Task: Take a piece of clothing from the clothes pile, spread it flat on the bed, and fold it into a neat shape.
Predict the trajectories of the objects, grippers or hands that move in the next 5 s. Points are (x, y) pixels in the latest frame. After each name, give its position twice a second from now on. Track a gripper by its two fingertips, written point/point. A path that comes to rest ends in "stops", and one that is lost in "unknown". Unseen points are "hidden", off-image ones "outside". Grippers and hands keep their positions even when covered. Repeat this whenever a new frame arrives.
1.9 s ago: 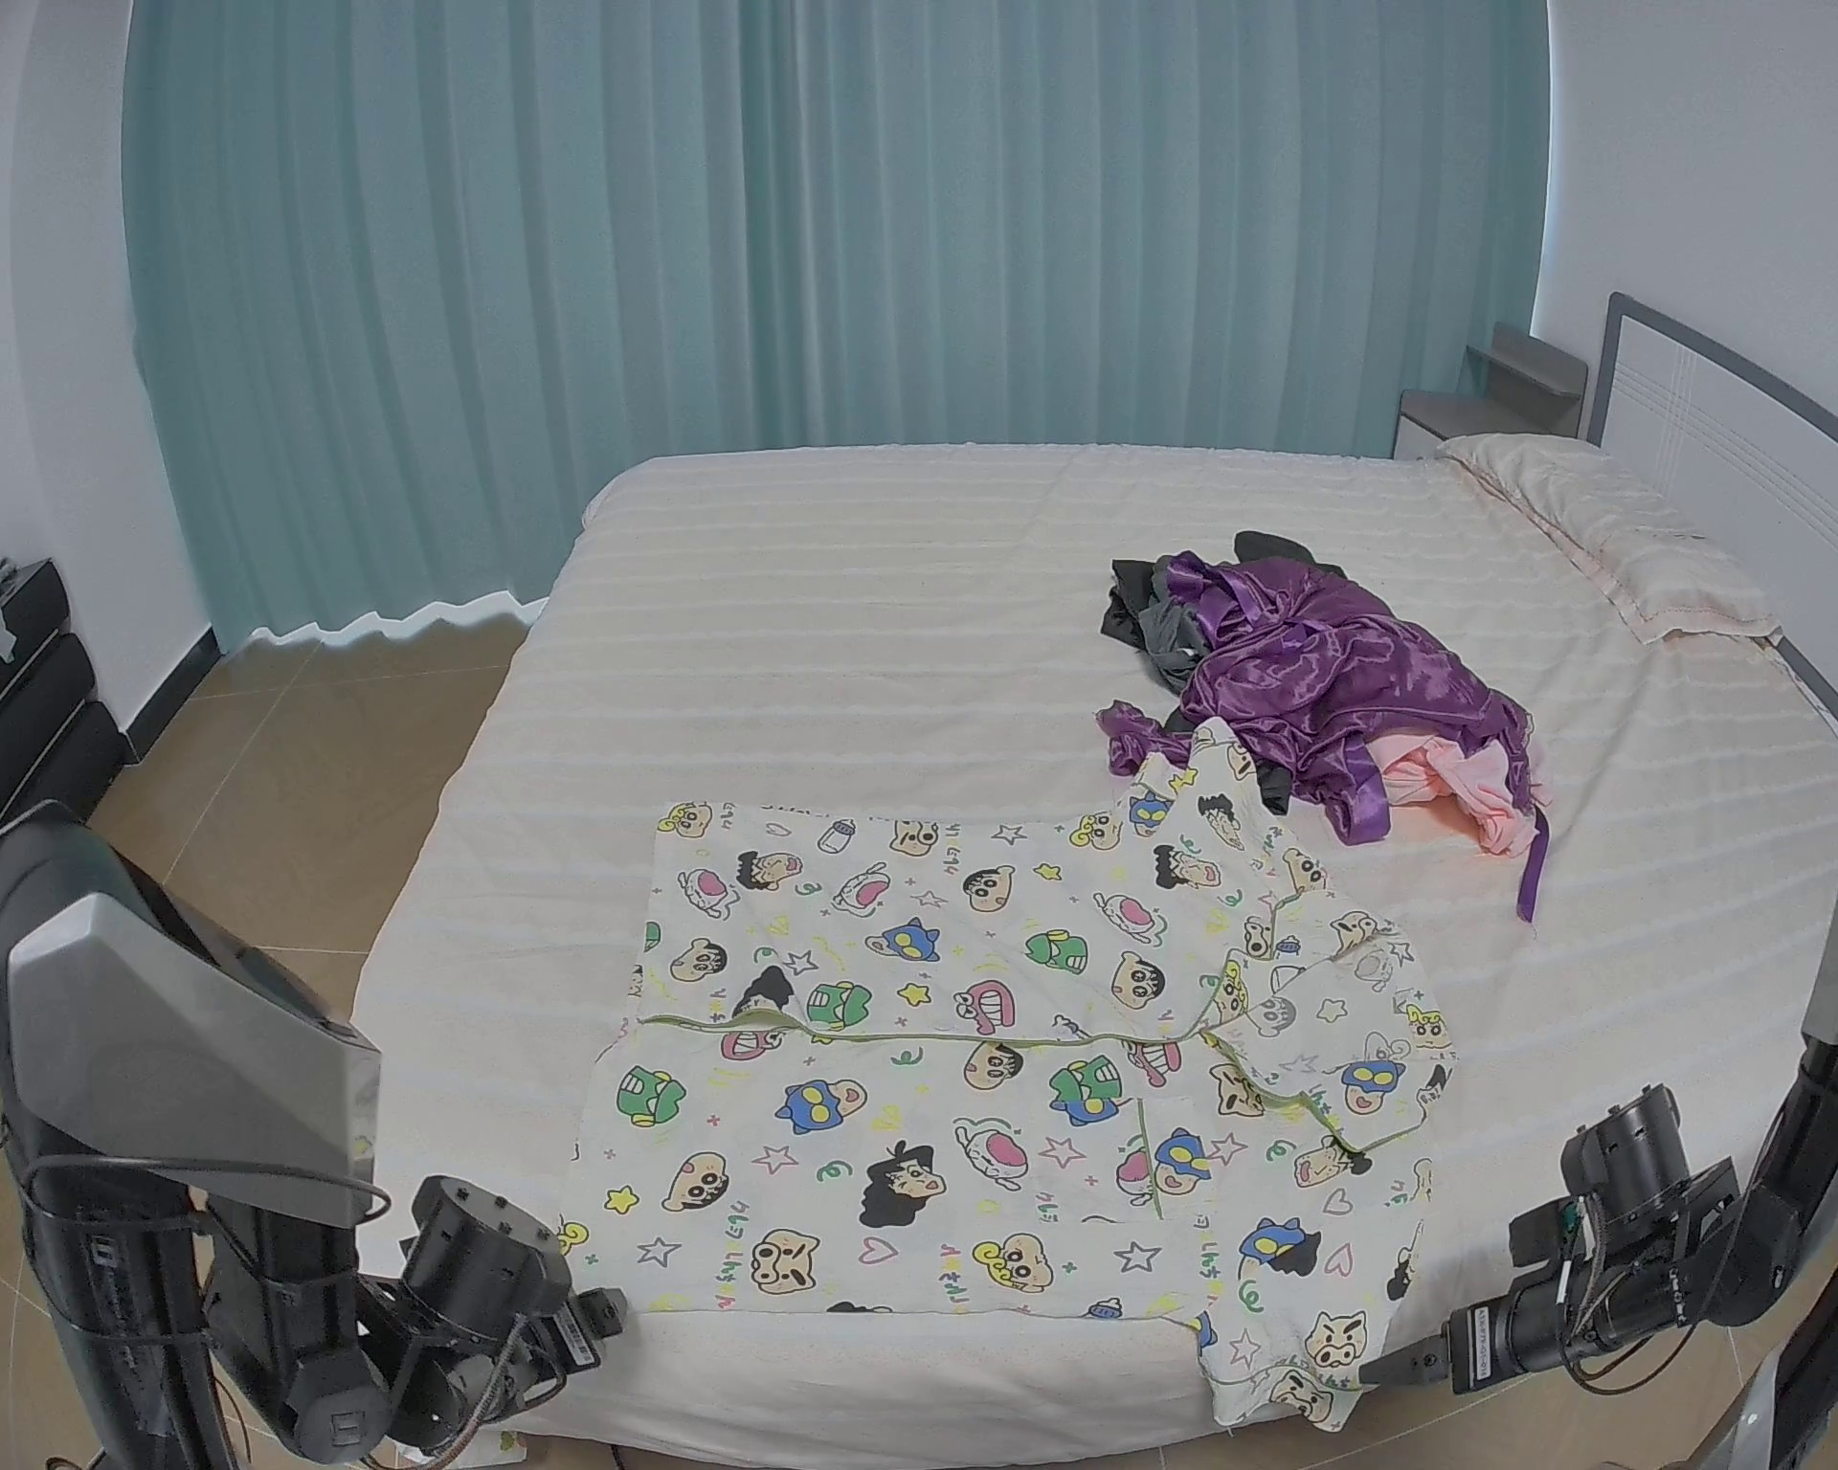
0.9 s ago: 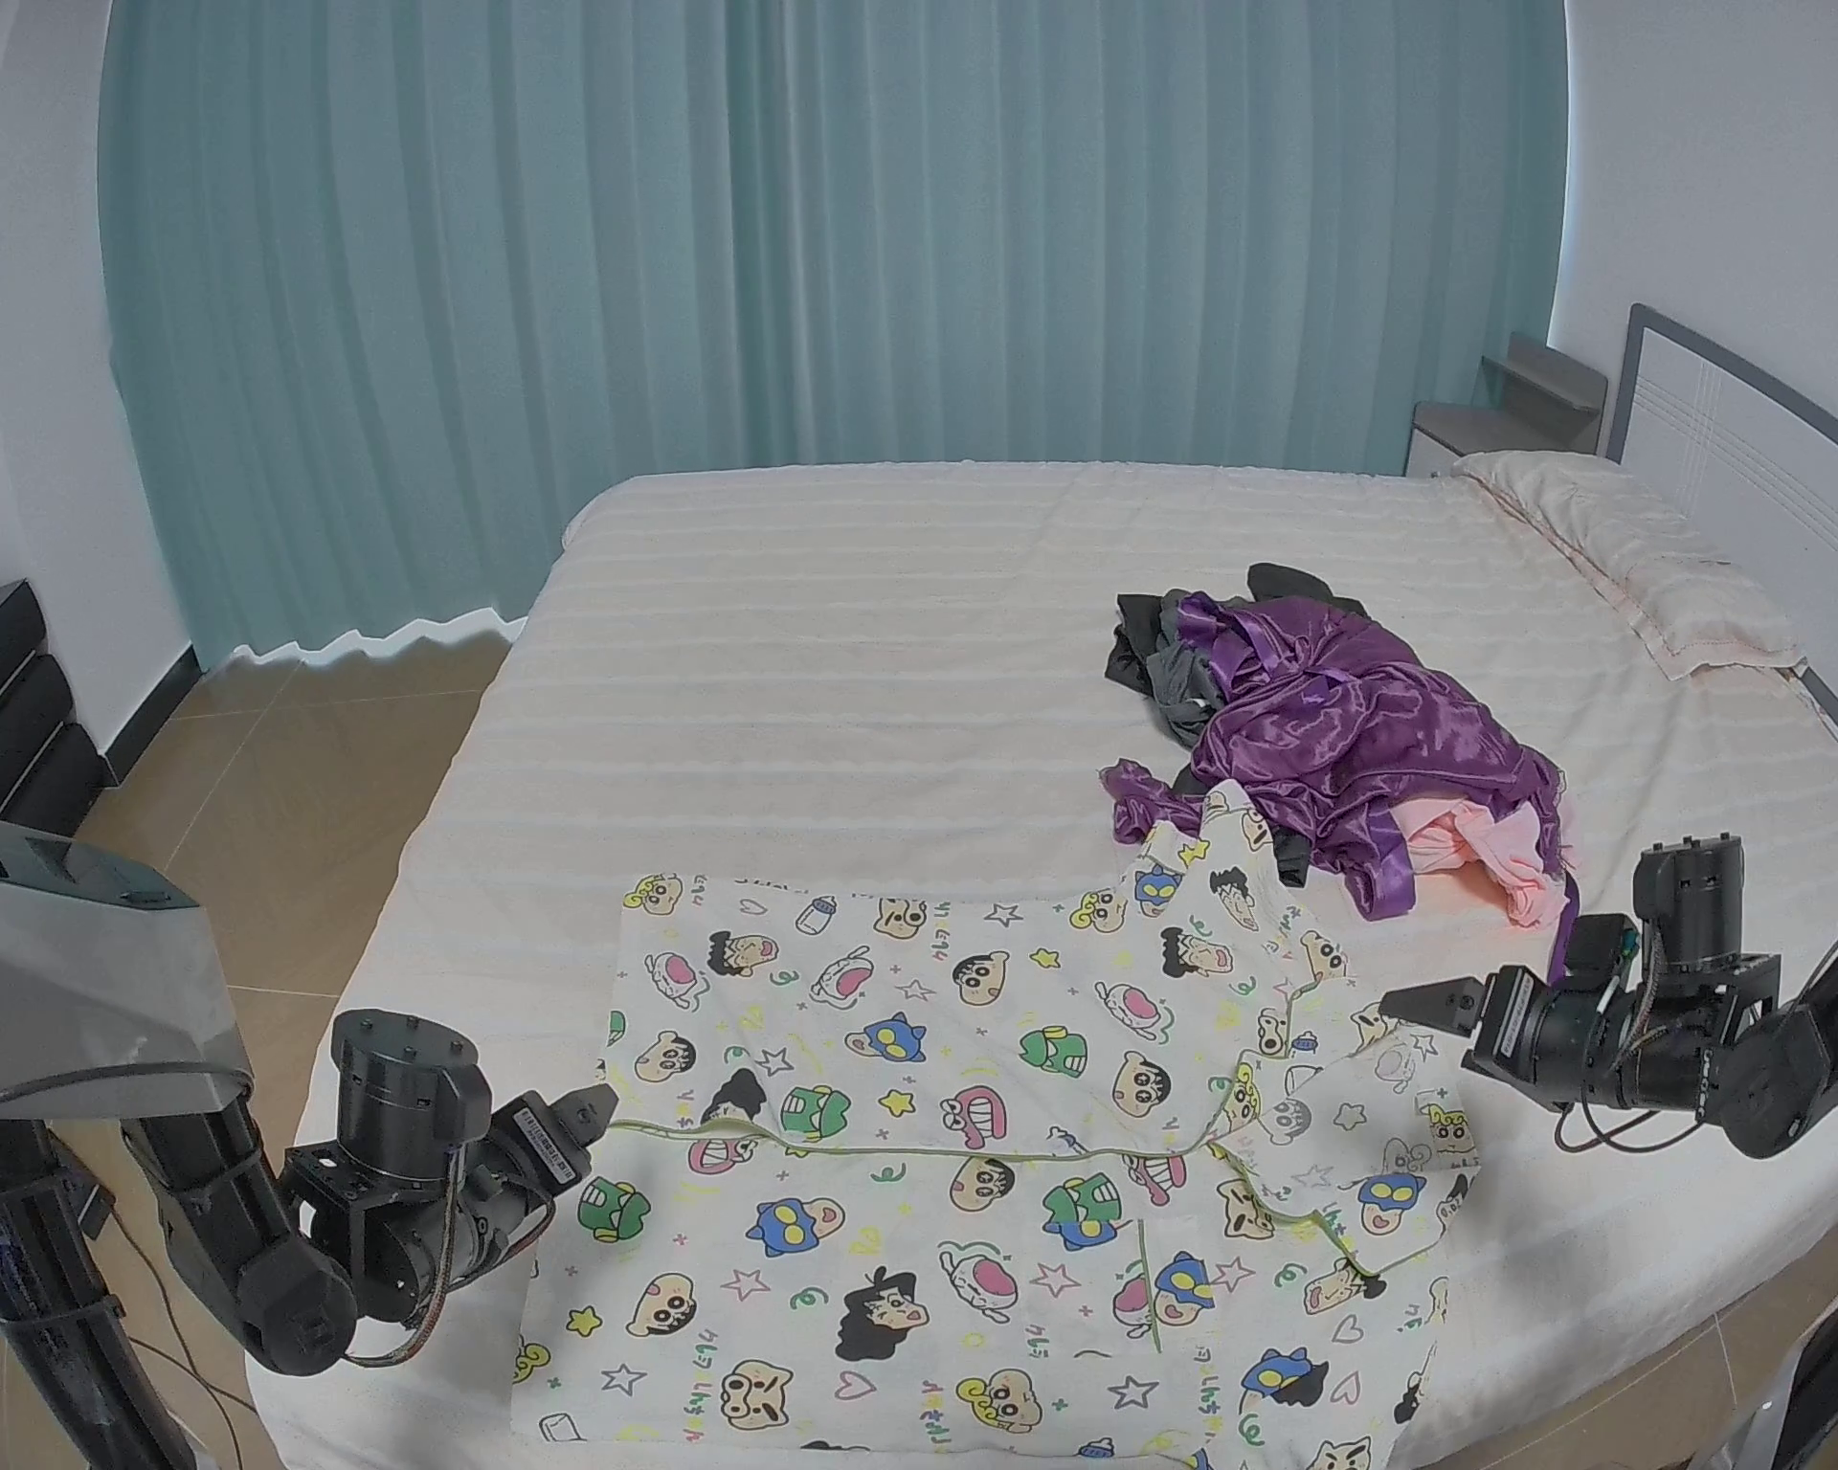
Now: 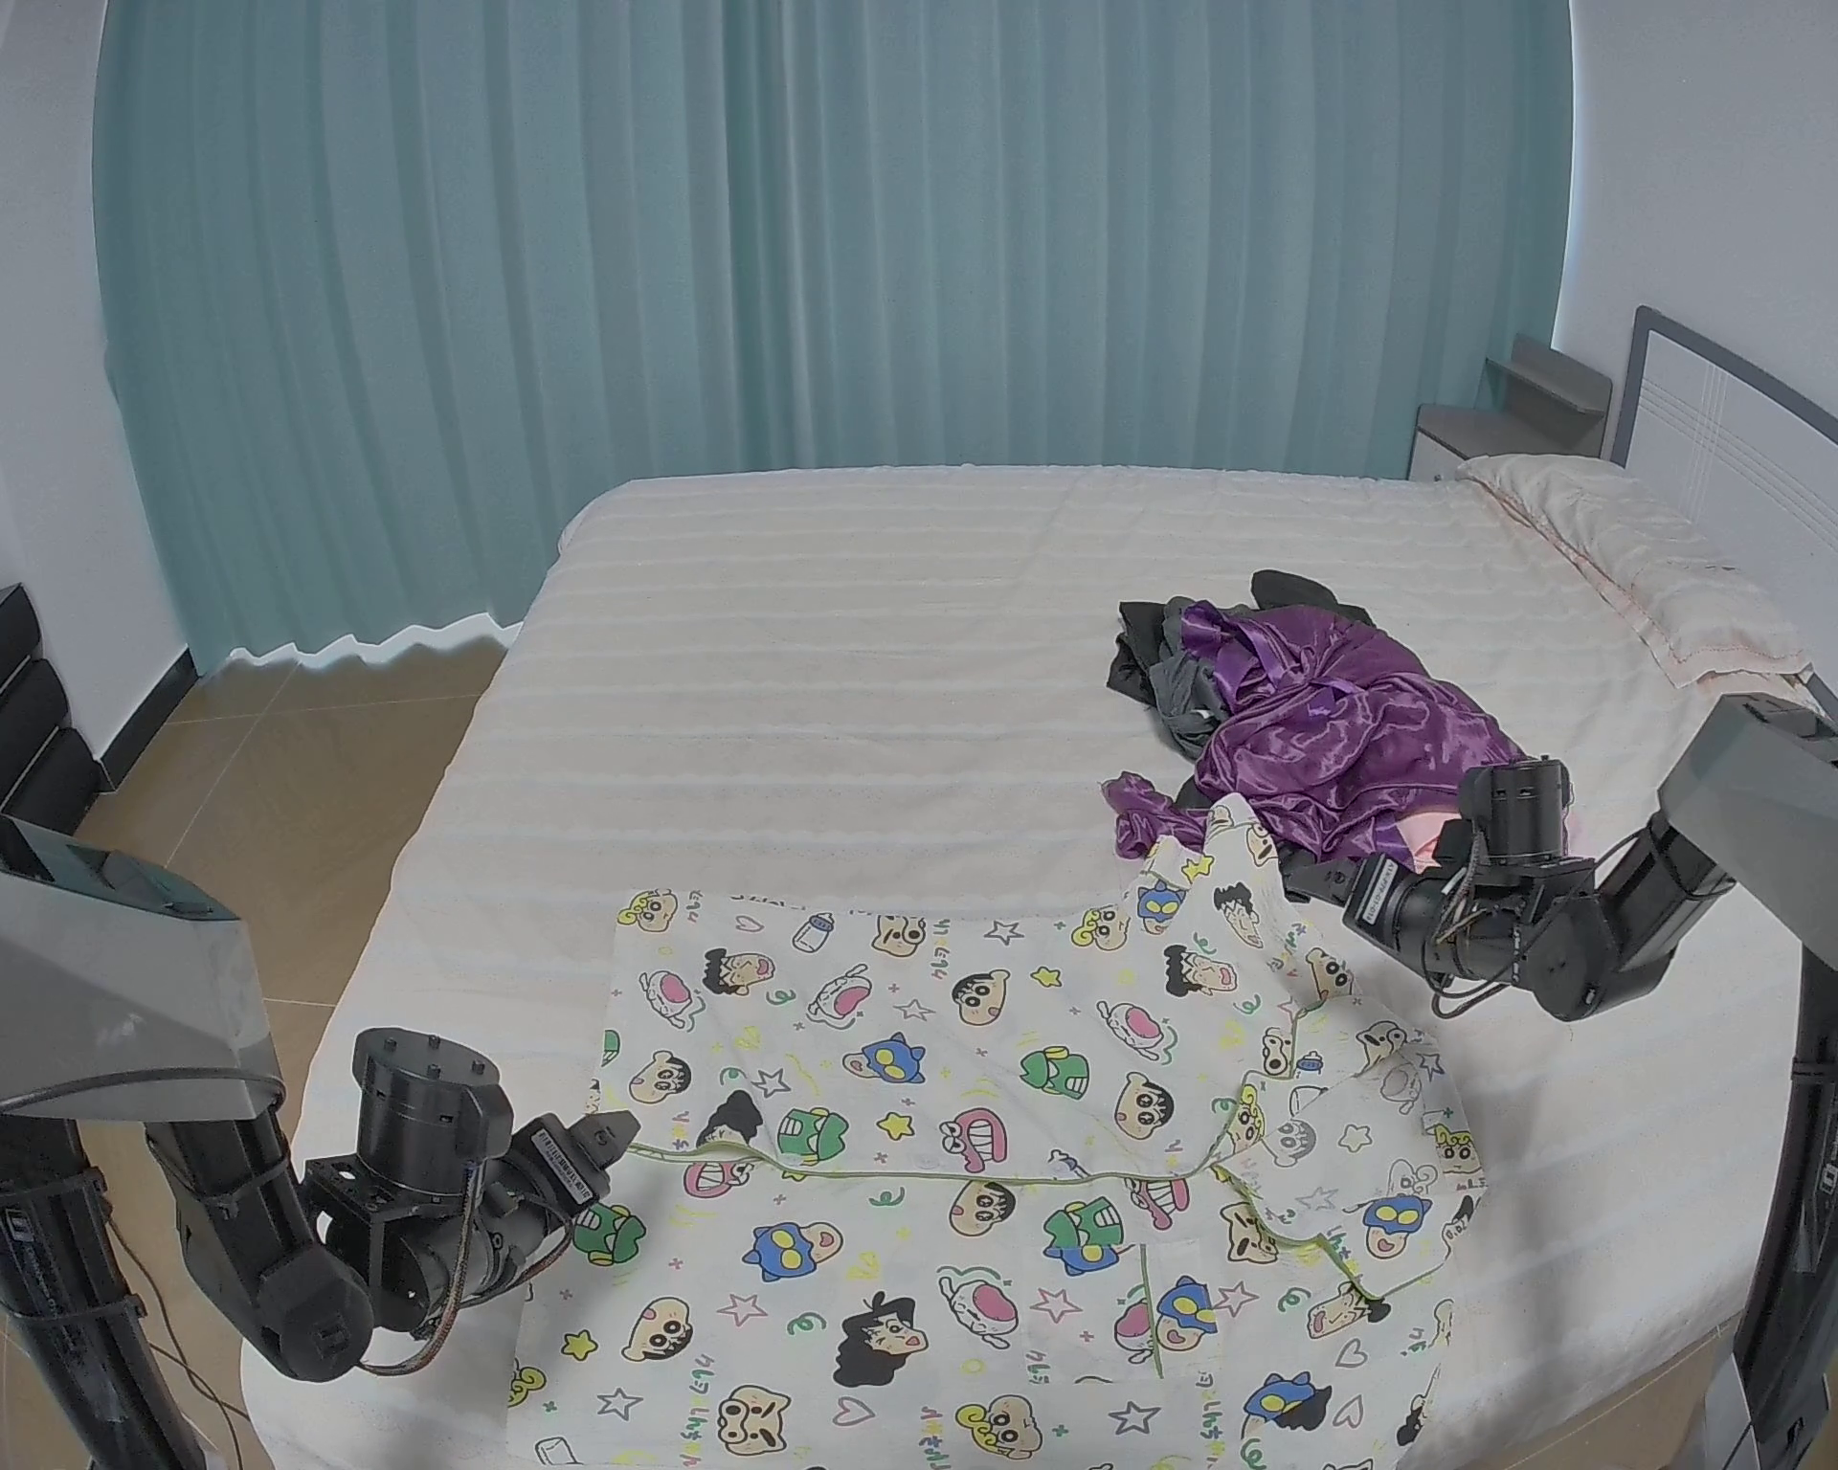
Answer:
white cartoon-print pajama shirt: (1014, 1200) (1014, 1200) (1014, 1200) (1017, 1200) (1017, 1200) (1017, 1200) (1018, 1200) (1020, 1200) (1019, 1184) (1015, 1102) (1011, 1067)
robot's left gripper: (523, 1200)/(627, 1128) (525, 1205)/(628, 1132) (526, 1210)/(629, 1137) (526, 1211)/(629, 1138) (526, 1211)/(629, 1139) (526, 1212)/(629, 1139) (525, 1214)/(628, 1142) (525, 1217)/(628, 1145) (522, 1228)/(624, 1154) (514, 1294)/(626, 1233) (526, 1352)/(644, 1302)
robot's right gripper: (1288, 883)/(1371, 938) (1256, 913)/(1305, 937) (1311, 931)/(1315, 933) (1321, 918)/(1383, 958) (1281, 886)/(1354, 936) (1271, 919)/(1288, 931) (1315, 955)/(1318, 957) (1305, 920)/(1358, 966) (1399, 874)/(1464, 944) (1451, 992)/(1518, 1063) (1415, 1101)/(1481, 1163)

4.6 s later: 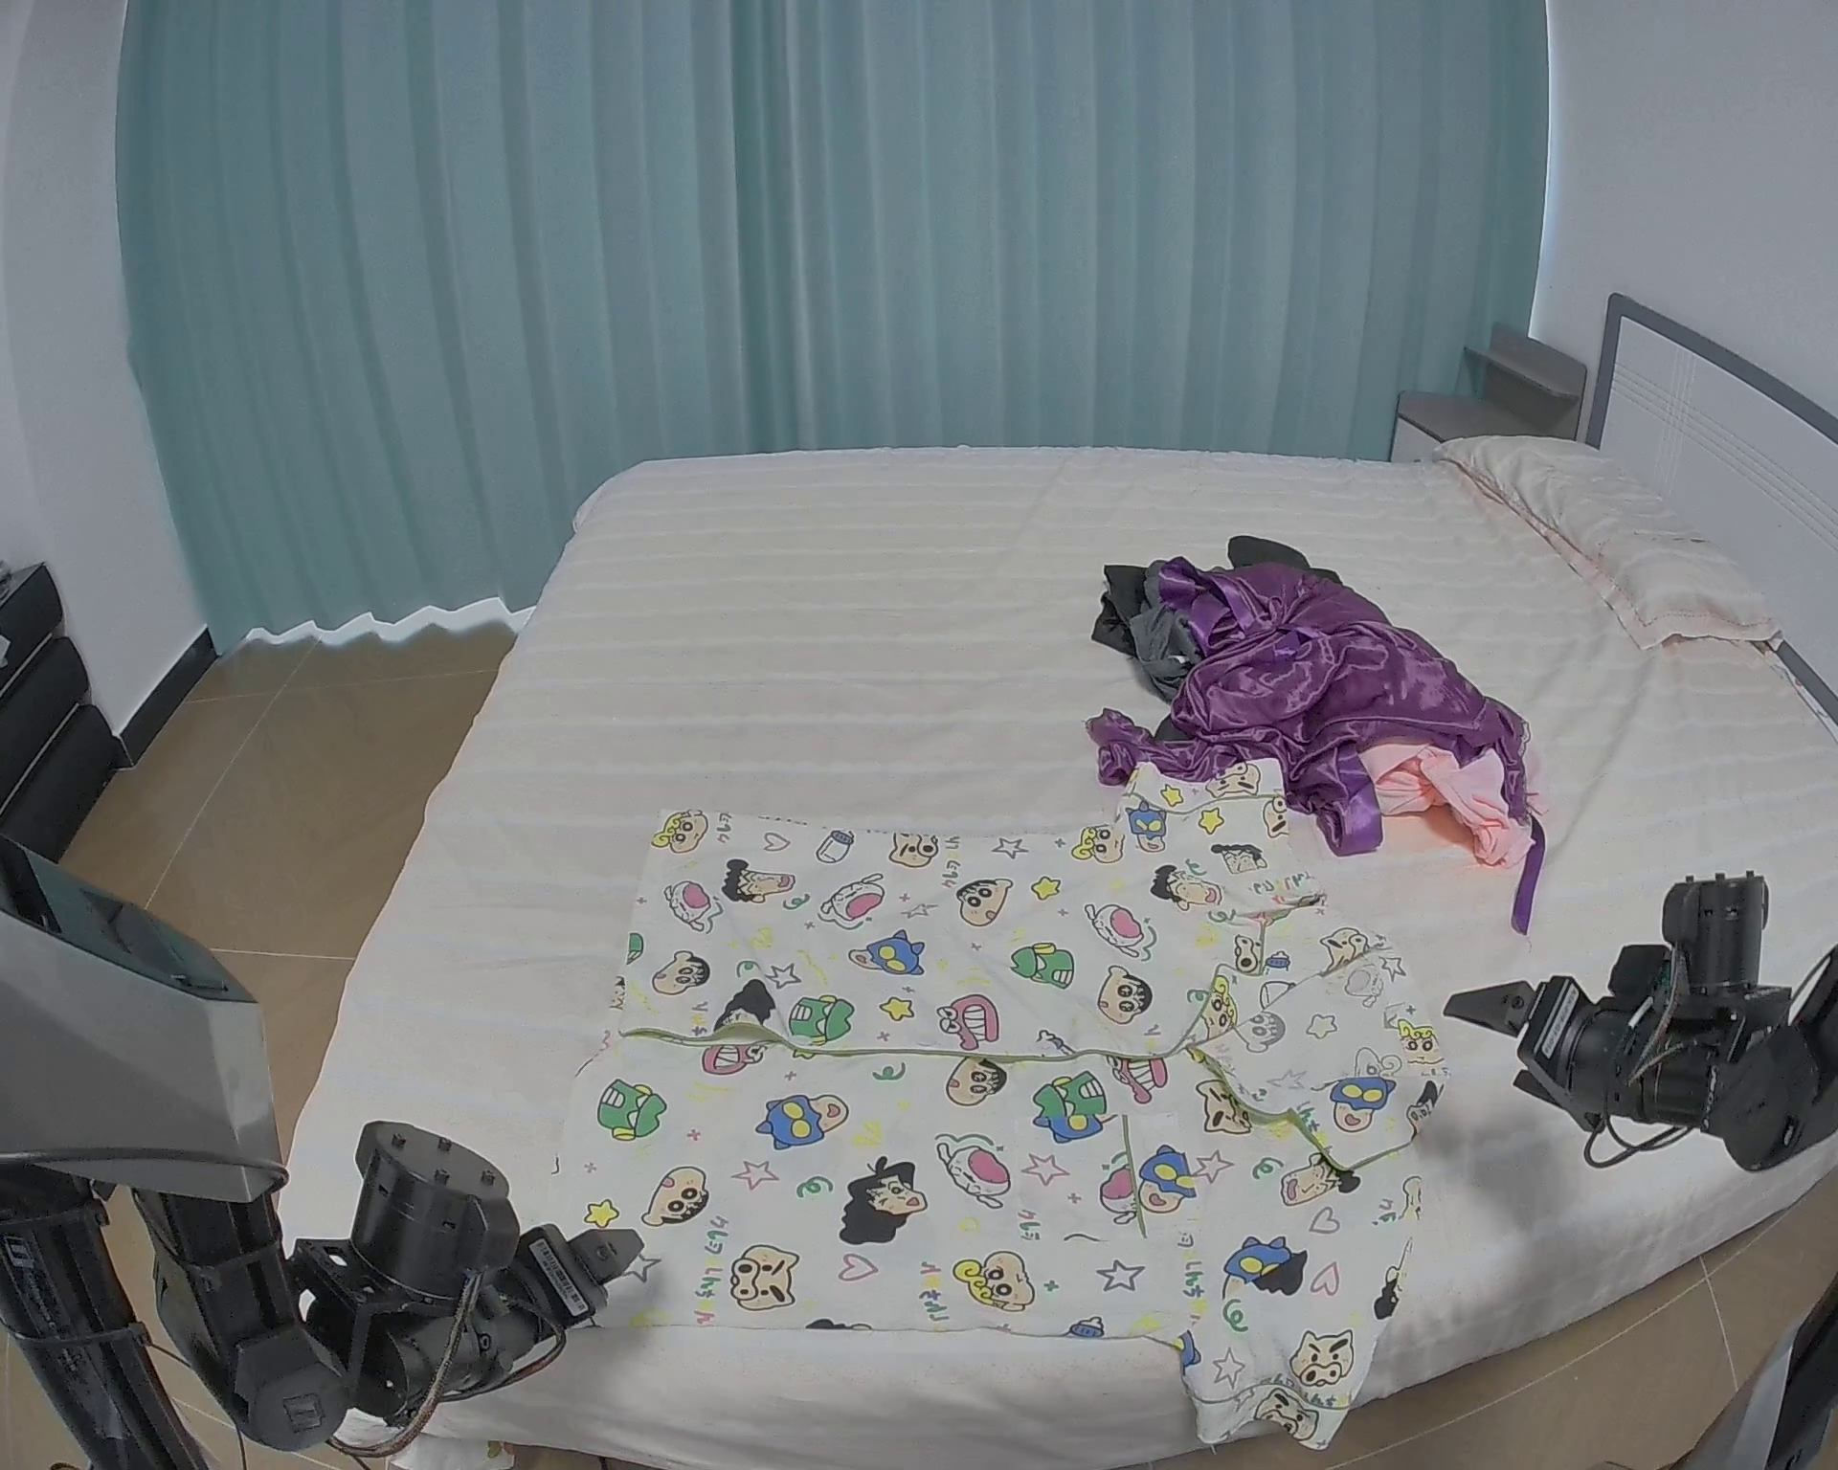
robot's left gripper: (516, 1307)/(630, 1249) (526, 1358)/(644, 1309) (515, 1274)/(615, 1202) (575, 1024)/(661, 946) (615, 980)/(706, 930) (623, 998)/(712, 951) (619, 1003)/(709, 956) (644, 988)/(656, 982) (626, 995)/(631, 992) (589, 1026)/(646, 998) (517, 1030)/(606, 974)
robot's right gripper: (1449, 1015)/(1516, 1083) (1411, 1114)/(1477, 1176) (1398, 1119)/(1461, 1181) (1387, 1122)/(1450, 1185) (1379, 1130)/(1443, 1193) (1378, 1133)/(1442, 1196) (1377, 1134)/(1441, 1196) (1377, 1134)/(1441, 1197) (1376, 1136)/(1440, 1199) (1378, 1135)/(1442, 1198) (1474, 1011)/(1527, 1085)

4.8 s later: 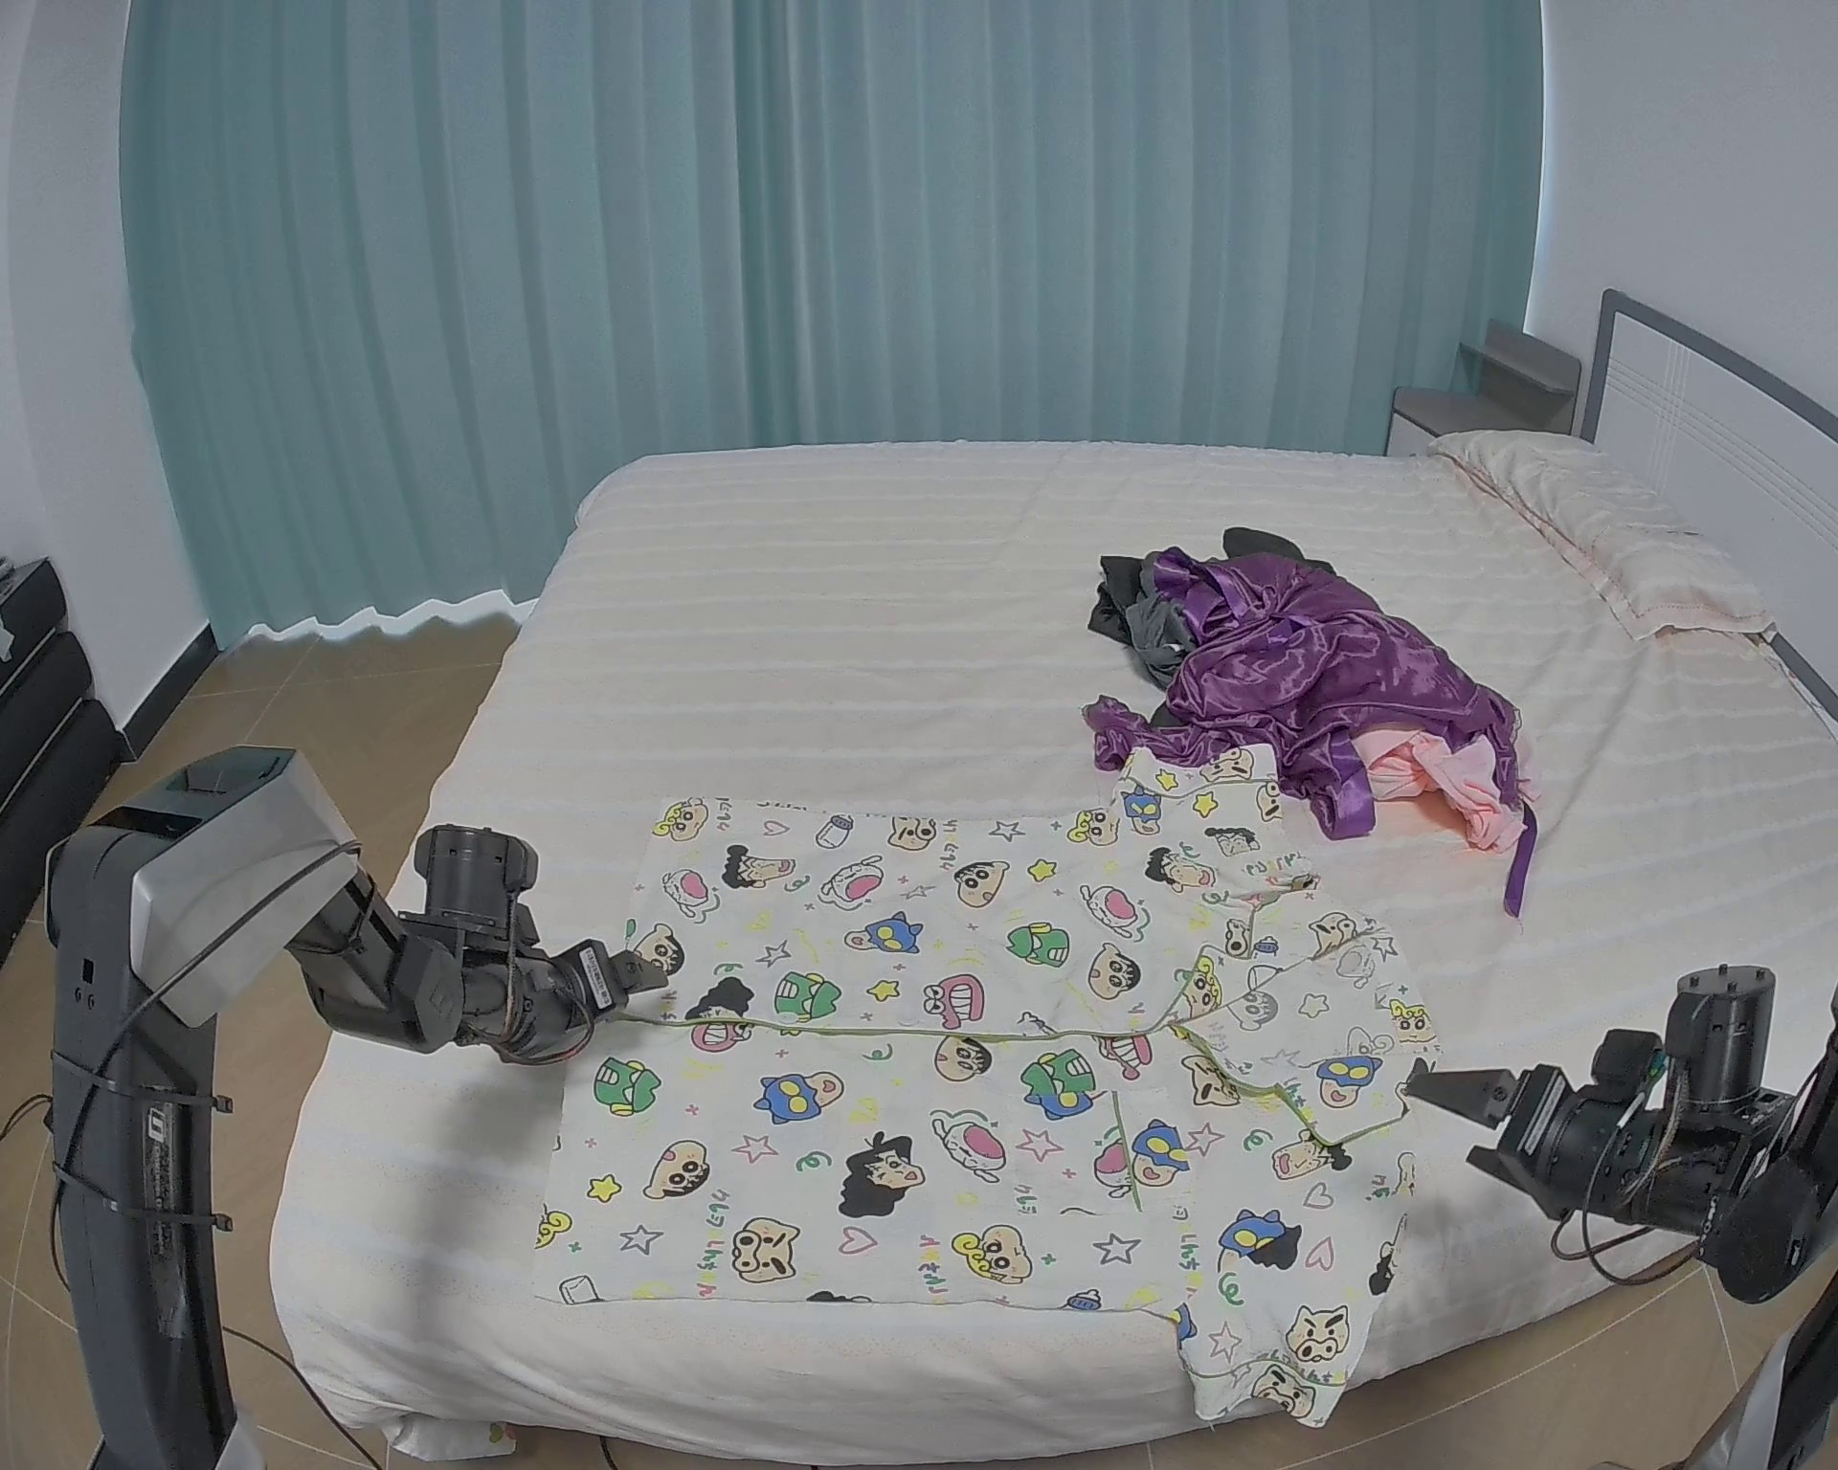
robot's left gripper: (554, 1032)/(646, 984) (501, 1051)/(576, 968) (505, 1057)/(576, 967) (505, 1060)/(576, 970) (503, 1073)/(576, 986) (501, 1086)/(576, 1001) (503, 1208)/(592, 1129) (500, 1327)/(611, 1263) (528, 1329)/(644, 1271) (551, 1302)/(648, 1243) (581, 1272)/(586, 1269)
robot's right gripper: (1433, 1069)/(1489, 1139) (1447, 986)/(1502, 1057) (1361, 984)/(1425, 1049) (1372, 1004)/(1417, 1046) (1416, 1037)/(1419, 1040) (1432, 1035)/(1439, 1042) (1474, 989)/(1533, 1065) (1477, 1014)/(1536, 1088) (1467, 1025)/(1518, 1103) (1463, 1031)/(1511, 1112) (1428, 1079)/(1484, 1153)

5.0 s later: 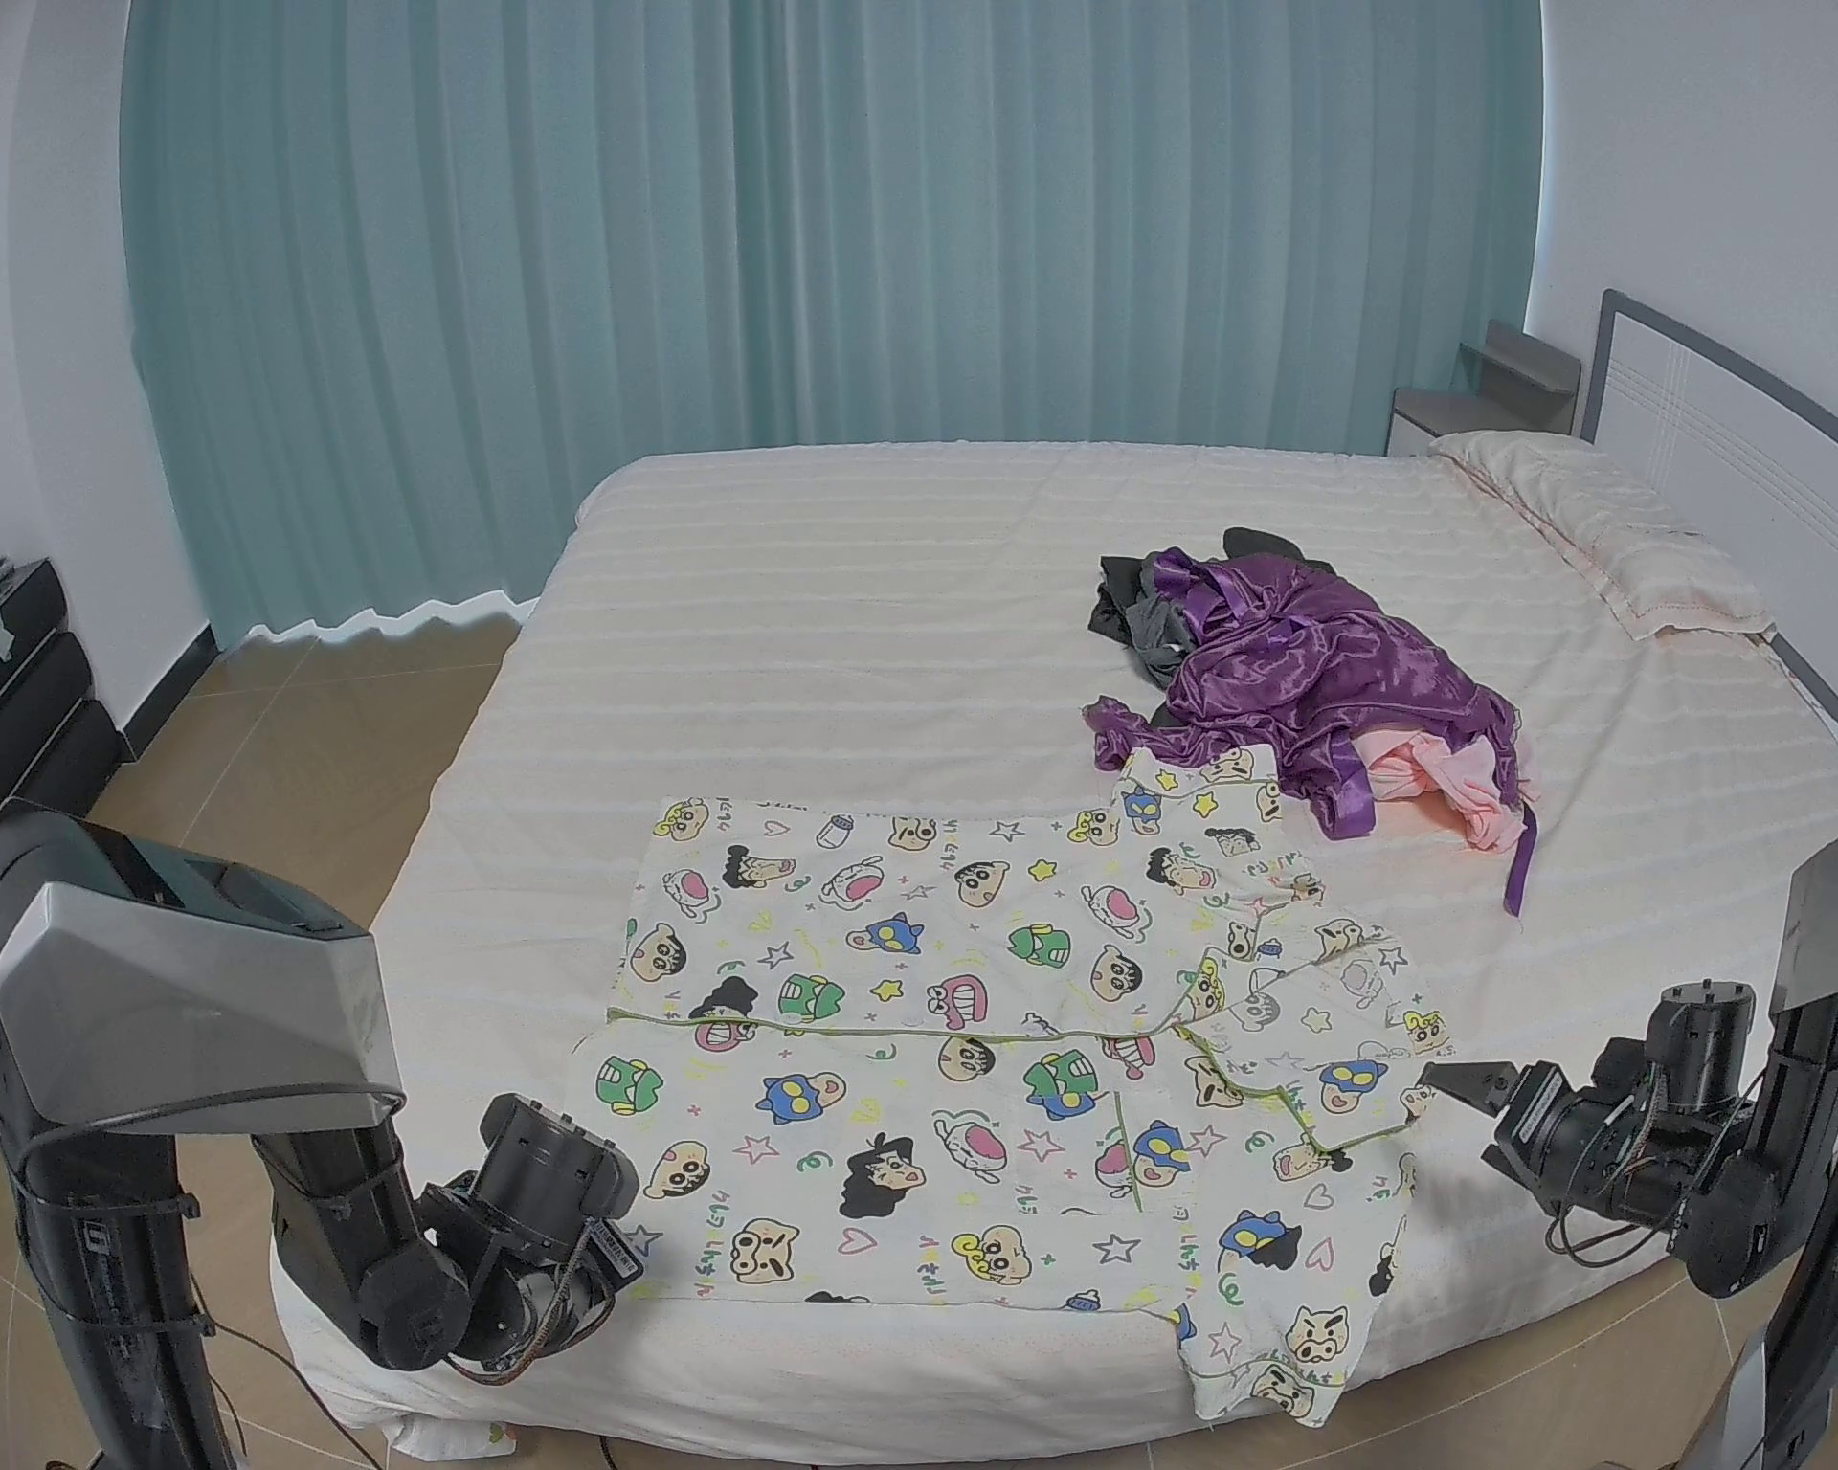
white cartoon-print pajama shirt: (1011, 1062) (1021, 1052) (1028, 1041) (1028, 1026) (1028, 1014) (1030, 1009) (1033, 1013) (1034, 1014) (1034, 1014) (1034, 1018) (1028, 1040)
robot's left gripper: (581, 1269)/(585, 1265) (579, 1179)/(584, 1175) (582, 1147)/(586, 1143) (573, 1146)/(577, 1142) (574, 1141)/(578, 1137) (582, 1147)/(587, 1143) (584, 1151)/(588, 1147) (583, 1154)/(587, 1150) (582, 1156)/(586, 1151) (583, 1165)/(588, 1161) (567, 1213)/(572, 1210)
robot's right gripper: (1422, 1087)/(1480, 1159) (1354, 1177)/(1434, 1217) (1323, 1190)/(1408, 1216) (1356, 1141)/(1360, 1142) (1360, 1071)/(1371, 1077) (1365, 1058)/(1442, 1101) (1358, 1207)/(1441, 1231) (1307, 1291)/(1400, 1287) (1278, 1312)/(1373, 1304) (1333, 1309)/(1338, 1309) (1376, 1357)/(1381, 1356)

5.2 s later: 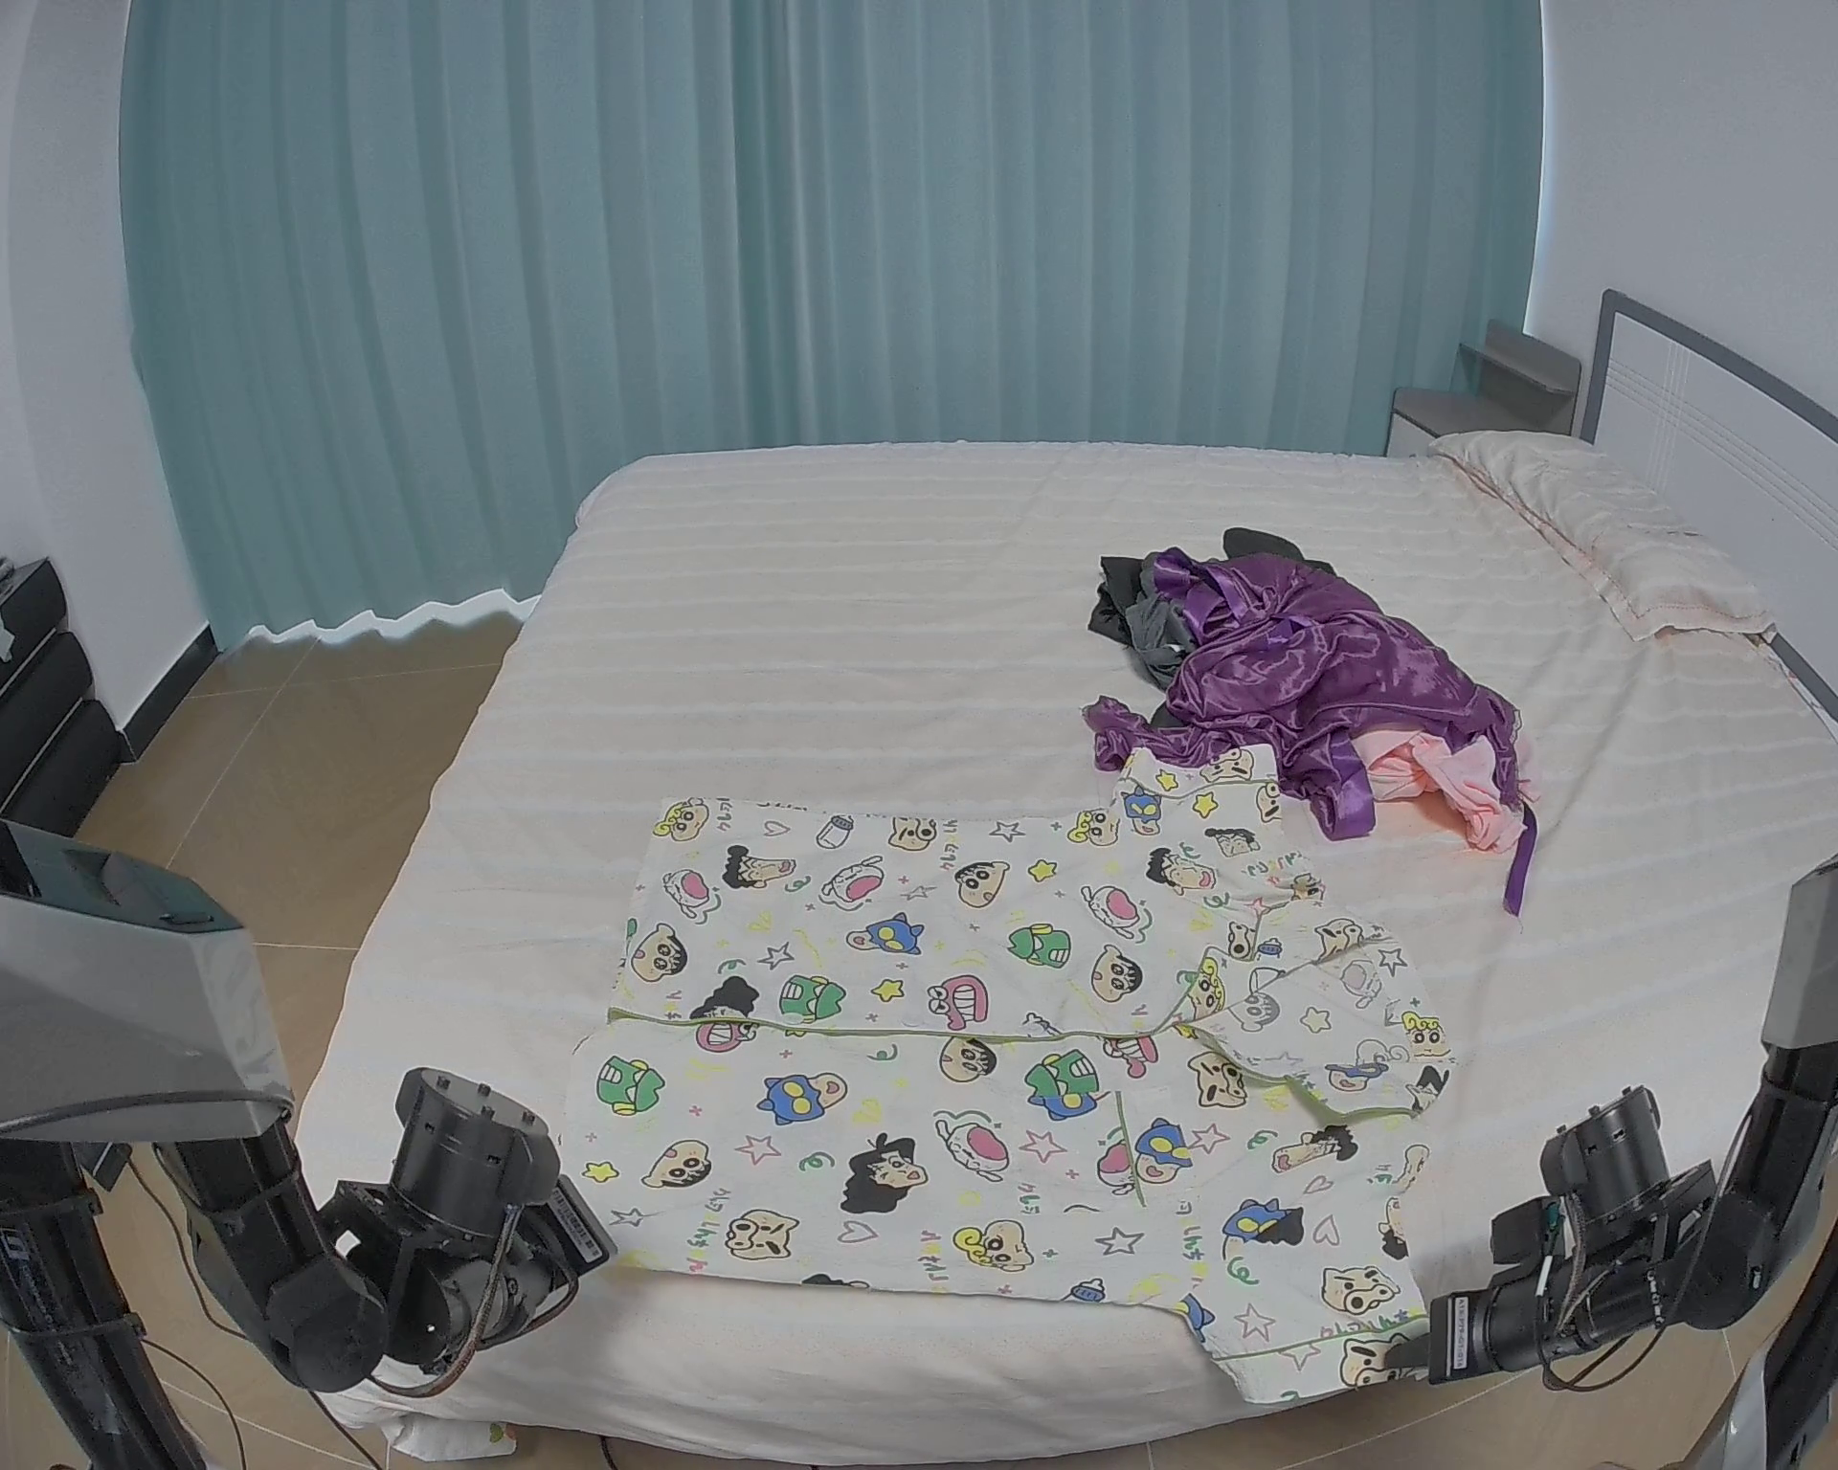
white cartoon-print pajama shirt: (1025, 1051) (1025, 1074) (1027, 1080) (1031, 1088) (1037, 1088) (1037, 1088) (1037, 1088) (1035, 1090) (1030, 1100) (1032, 1104) (1033, 1084)
robot's left gripper: (564, 1245)/(569, 1242) (548, 1309)/(554, 1308) (553, 1324)/(559, 1323) (552, 1359)/(558, 1358) (571, 1332)/(577, 1330) (541, 1322)/(670, 1314) (560, 1328)/(685, 1324) (605, 1332)/(612, 1332) (577, 1371)/(584, 1371) (582, 1340)/(589, 1340) (571, 1261)/(579, 1261)
robot's right gripper: (1395, 1357)/(1400, 1357) (1445, 1359)/(1450, 1358) (1458, 1362)/(1463, 1361) (1463, 1387)/(1468, 1385) (1461, 1390)/(1466, 1389) (1458, 1389)/(1463, 1387) (1455, 1381)/(1460, 1379) (1456, 1383)/(1461, 1381) (1461, 1393)/(1466, 1391) (1467, 1400)/(1472, 1397) (1457, 1292)/(1462, 1291)

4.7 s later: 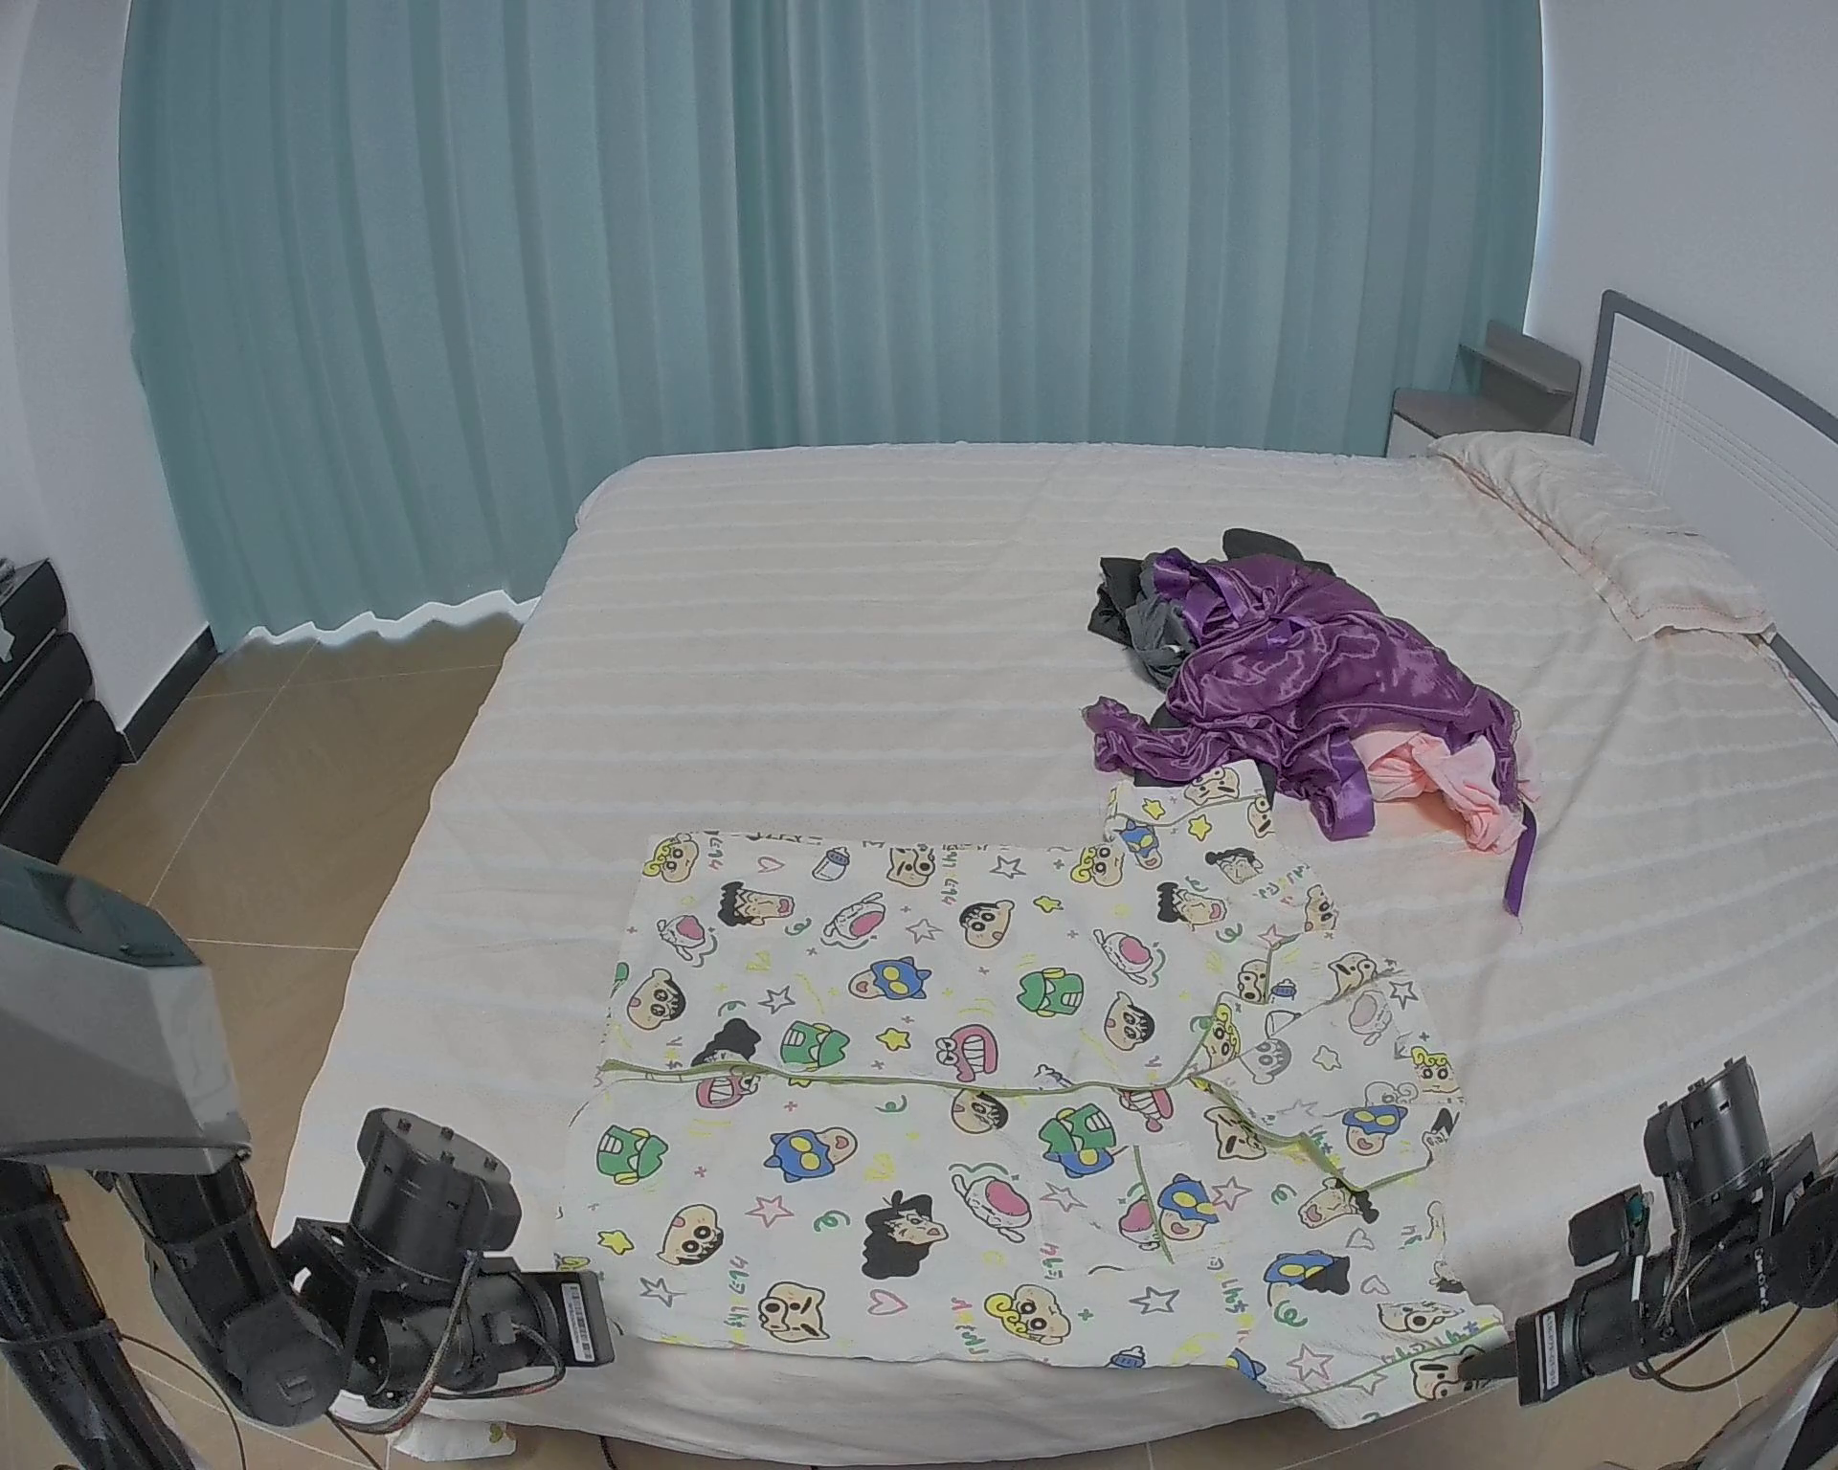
white cartoon-print pajama shirt: (1034, 1102) (1033, 1071) (1031, 1040) (1027, 1024) stops
robot's left gripper: (583, 1298)/(590, 1298) (584, 1192)/(591, 1191) (597, 1090)/(605, 1087) (620, 1042)/(626, 1039) (638, 1021)/(643, 1017) (633, 1019)/(639, 1015) (579, 1042)/(672, 963) (556, 1111)/(643, 1014) (556, 1140)/(635, 1031) stops
robot's right gripper: (1462, 1358)/(1467, 1356) (1453, 1245)/(1458, 1244) (1443, 1134)/(1448, 1134) (1417, 1042)/(1422, 1043) (1379, 1014)/(1384, 1016) (1362, 1008)/(1366, 1011) (1330, 948)/(1407, 1024) (1310, 945)/(1376, 1044) (1288, 985)/(1358, 1072) (1303, 1001)/(1337, 1044) (1334, 1010)/(1337, 1014)

